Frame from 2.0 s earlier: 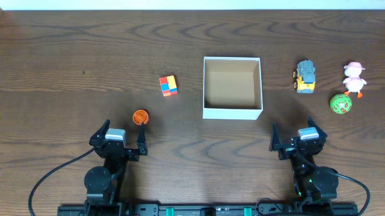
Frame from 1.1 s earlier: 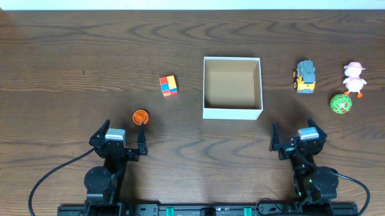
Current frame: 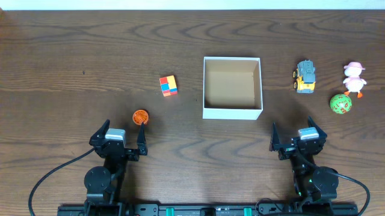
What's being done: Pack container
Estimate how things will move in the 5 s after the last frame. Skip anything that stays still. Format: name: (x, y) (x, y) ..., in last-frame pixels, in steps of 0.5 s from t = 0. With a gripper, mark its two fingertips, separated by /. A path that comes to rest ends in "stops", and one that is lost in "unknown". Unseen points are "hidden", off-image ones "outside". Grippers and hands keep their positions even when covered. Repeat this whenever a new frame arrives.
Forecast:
robot's right gripper: (273, 122)/(307, 117) (271, 120)/(303, 114) (279, 113)/(318, 101) (264, 82)/(295, 70) (299, 68)/(331, 72) (301, 71)/(331, 76) (302, 72)/(333, 77) (303, 64)/(332, 69) (299, 66)/(328, 69) (294, 76)/(320, 75) (293, 74)/(316, 73)

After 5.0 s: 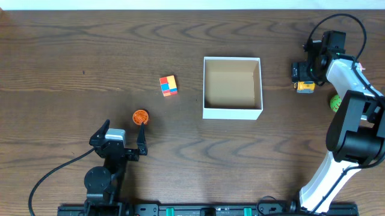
yellow and grey toy truck: (305, 76) (306, 76) (309, 68) (283, 47) (235, 60) (229, 74) (227, 81) (230, 82) (229, 83) (227, 87) (225, 90)
robot's right gripper: (293, 74)/(316, 73) (296, 73)/(312, 72) (299, 64)/(315, 64) (266, 39)/(284, 34) (220, 59)/(236, 50) (218, 73)/(234, 69) (216, 79)/(232, 78) (220, 77)/(236, 77) (220, 79)/(235, 79) (215, 79)/(240, 80) (208, 64)/(236, 64)

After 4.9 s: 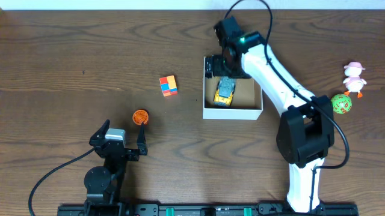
green ball with red marks: (340, 104) hidden hidden (340, 104) (340, 104) (340, 104) (340, 104) (340, 104) (340, 104) (340, 104) (338, 94)
robot's right gripper: (209, 71)/(236, 72) (243, 38)/(277, 39) (302, 55)/(341, 62) (340, 89)/(371, 107) (335, 89)/(364, 103) (327, 96)/(355, 107) (328, 98)/(356, 108) (327, 100)/(355, 109) (328, 98)/(356, 106) (328, 98)/(356, 106) (325, 100)/(352, 107)

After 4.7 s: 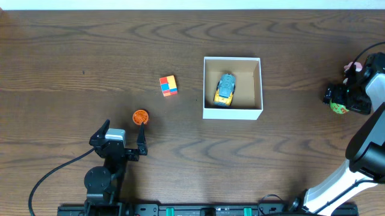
green ball with red marks: (340, 104) (336, 88) (331, 73) (326, 57) hidden (218, 59) (217, 64) (215, 70) (214, 76) stops
robot's right gripper: (325, 101)/(353, 109) (327, 100)/(350, 107) (329, 103)/(345, 108) (313, 50)/(330, 53) (231, 42)/(248, 35) (208, 56)/(224, 49) (205, 68)/(223, 60) (202, 65)/(226, 55) (271, 12)/(311, 8) (328, 40)/(362, 41) (341, 51)/(374, 50)

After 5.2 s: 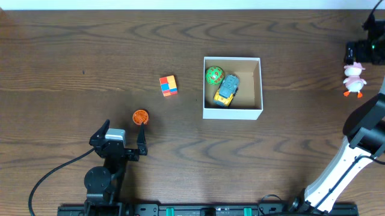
pink and white toy duck: (354, 79) (354, 79) (354, 79) (354, 79) (355, 79) (352, 74) (333, 56) (310, 43) (278, 40) (253, 59) (247, 95)
robot's right gripper: (346, 60)/(377, 60) (340, 72)/(369, 72) (341, 77)/(369, 78) (341, 86)/(370, 87) (346, 83)/(368, 84) (352, 81)/(363, 82) (344, 68)/(353, 68) (311, 32)/(315, 32) (277, 41)/(282, 40) (252, 59)/(260, 57) (242, 66)/(255, 63)

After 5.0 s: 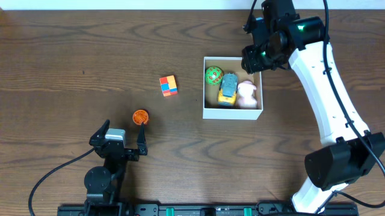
robot's left gripper: (109, 121)/(141, 124) (109, 121)/(141, 124) (109, 121)/(141, 124) (109, 121)/(141, 124) (109, 121)/(141, 124) (109, 121)/(141, 124) (109, 121)/(141, 124) (113, 119)/(145, 124) (116, 108)/(148, 113) (137, 94)/(164, 95) (139, 85)/(170, 90)
robot's right gripper: (242, 66)/(255, 63) (234, 56)/(256, 51) (243, 48)/(272, 46) (294, 53)/(326, 60) (293, 63)/(324, 68) (288, 70)/(318, 74) (287, 73)/(317, 77) stops

